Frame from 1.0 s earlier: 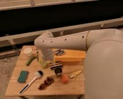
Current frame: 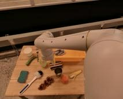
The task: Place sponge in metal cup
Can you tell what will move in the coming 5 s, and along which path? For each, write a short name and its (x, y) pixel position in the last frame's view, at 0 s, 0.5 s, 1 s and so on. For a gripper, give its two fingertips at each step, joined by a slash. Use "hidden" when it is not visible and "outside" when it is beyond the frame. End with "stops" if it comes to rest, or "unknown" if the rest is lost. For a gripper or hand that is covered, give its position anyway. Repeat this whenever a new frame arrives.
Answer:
green sponge: (23, 77) (23, 77) (23, 77) (23, 77) (23, 77) (23, 77) (23, 77) (23, 77) (23, 77) (27, 74) (31, 71)
robot's right gripper: (43, 64)/(55, 63) (41, 65)/(53, 63) (28, 66)/(40, 63) (18, 71)/(30, 67) (16, 74)/(28, 70) (16, 75)/(28, 71) (17, 76)/(29, 72) (17, 76)/(29, 73) (22, 75)/(25, 74) (25, 73)/(25, 72) (29, 68)/(30, 68)

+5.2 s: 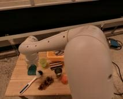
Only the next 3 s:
green sponge: (32, 70) (41, 67) (49, 66) (53, 65) (56, 65) (57, 67) (58, 69)
robot's right gripper: (33, 66)/(34, 66) (43, 63)/(44, 63) (49, 62)/(50, 62) (54, 61)/(55, 61) (56, 61)/(58, 61) (54, 62)/(64, 62) (52, 65)/(66, 64)

